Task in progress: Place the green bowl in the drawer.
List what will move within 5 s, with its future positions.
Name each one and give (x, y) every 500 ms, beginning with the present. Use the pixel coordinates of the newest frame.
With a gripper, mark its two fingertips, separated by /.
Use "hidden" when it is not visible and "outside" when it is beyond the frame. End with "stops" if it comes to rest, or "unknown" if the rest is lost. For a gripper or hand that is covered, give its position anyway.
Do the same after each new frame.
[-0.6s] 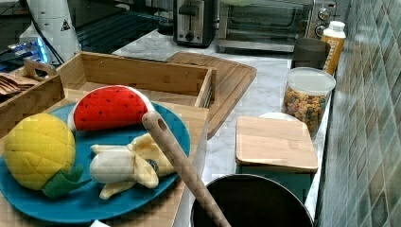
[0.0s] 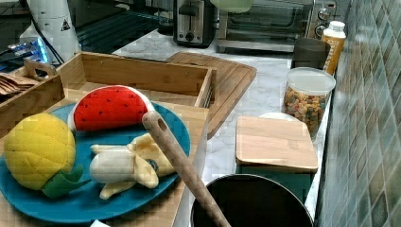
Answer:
green bowl: (231, 0) (216, 9) (202, 18) (180, 31) (159, 43) (153, 58) (148, 80) (140, 91) (136, 92) stops
black robot gripper: outside outside (175, 10)/(184, 6) (153, 25)/(161, 21) (131, 39)/(139, 35) (125, 60)/(132, 54) (121, 83)/(128, 80) (112, 92)/(126, 90) (100, 88)/(129, 89) (92, 85)/(134, 88) (92, 85)/(135, 88)

